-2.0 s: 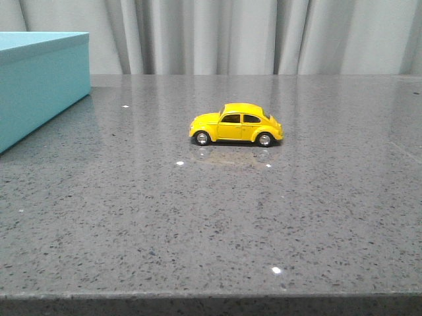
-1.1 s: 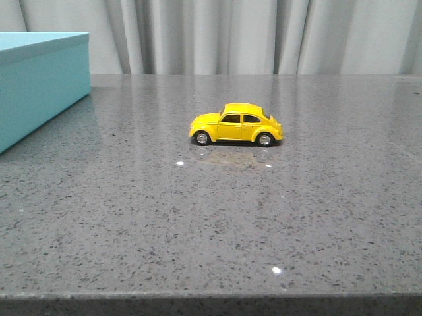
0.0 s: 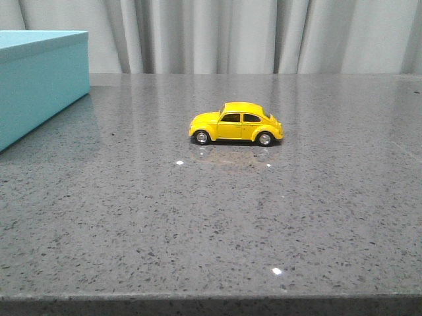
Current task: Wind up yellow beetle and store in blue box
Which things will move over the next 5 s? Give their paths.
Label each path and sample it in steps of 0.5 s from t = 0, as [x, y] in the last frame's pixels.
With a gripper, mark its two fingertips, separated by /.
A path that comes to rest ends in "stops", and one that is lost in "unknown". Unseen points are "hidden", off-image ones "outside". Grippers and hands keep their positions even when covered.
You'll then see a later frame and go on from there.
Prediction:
yellow toy beetle car: [236, 124] [236, 124] [236, 124] [236, 124] [236, 124] [236, 124] [236, 124] [236, 124] [240, 124] [258, 124] [279, 124]
right gripper: outside outside outside outside [357, 28]/[413, 34] [277, 57]/[336, 61] [224, 84]/[290, 91] [213, 115]/[278, 122] [219, 118]/[284, 125] [239, 118]/[304, 123] [260, 116]/[326, 118]

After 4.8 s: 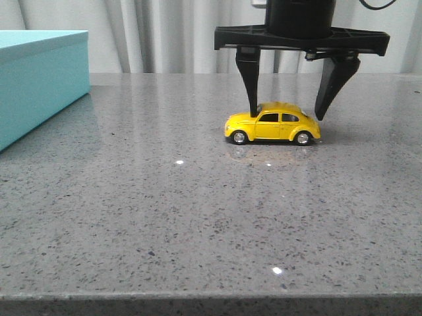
yellow toy beetle car: [272, 124] [289, 124] [286, 123] [193, 122] [136, 121] [79, 120] [79, 120] [79, 120] [79, 120] [82, 73] [86, 15]
left gripper: outside outside outside outside outside outside [60, 14]/[67, 9] [93, 101]/[103, 96] [85, 127]/[94, 116] outside outside
right gripper: [254, 117]/[320, 120] [269, 114]/[335, 114] [265, 24]/[333, 32] outside outside outside outside outside outside outside outside

